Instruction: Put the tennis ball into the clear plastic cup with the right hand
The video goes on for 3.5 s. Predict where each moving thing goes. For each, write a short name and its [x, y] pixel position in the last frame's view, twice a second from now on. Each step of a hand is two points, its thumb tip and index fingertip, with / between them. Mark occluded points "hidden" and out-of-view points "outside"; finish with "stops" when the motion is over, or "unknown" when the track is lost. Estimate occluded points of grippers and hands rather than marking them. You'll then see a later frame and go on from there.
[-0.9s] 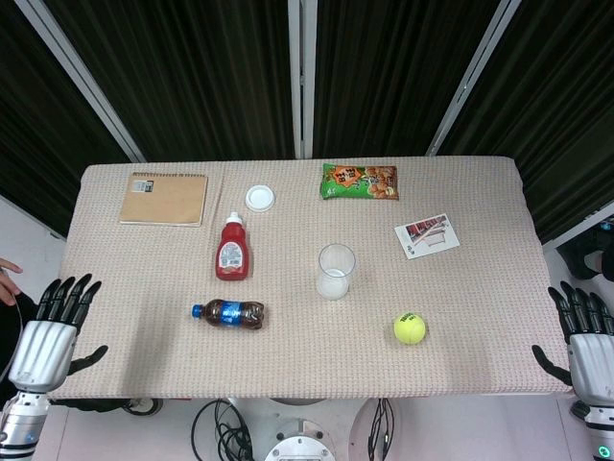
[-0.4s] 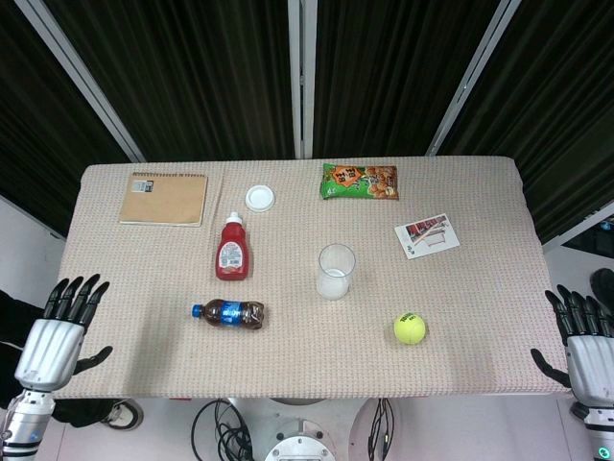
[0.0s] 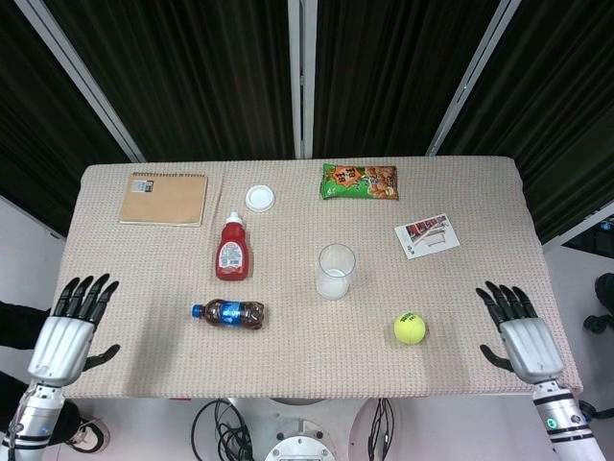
yellow tennis ball: [410, 328] [410, 328] [410, 328] [403, 293] [355, 258] [335, 261] [335, 267] [334, 282]
left robot hand: [118, 347]/[117, 282] [111, 349]/[106, 284] [106, 348]/[102, 283] [107, 345]/[102, 280] [106, 344]/[99, 280] [104, 346]/[96, 280] [104, 345]/[98, 279] [106, 344]/[101, 279]
right robot hand: [483, 347]/[478, 290] [429, 352]/[406, 303] [407, 345]/[394, 317] [396, 307]/[388, 279] [350, 273]/[338, 244] [333, 276]/[317, 244] [346, 279]/[324, 230] [385, 279]/[367, 220]

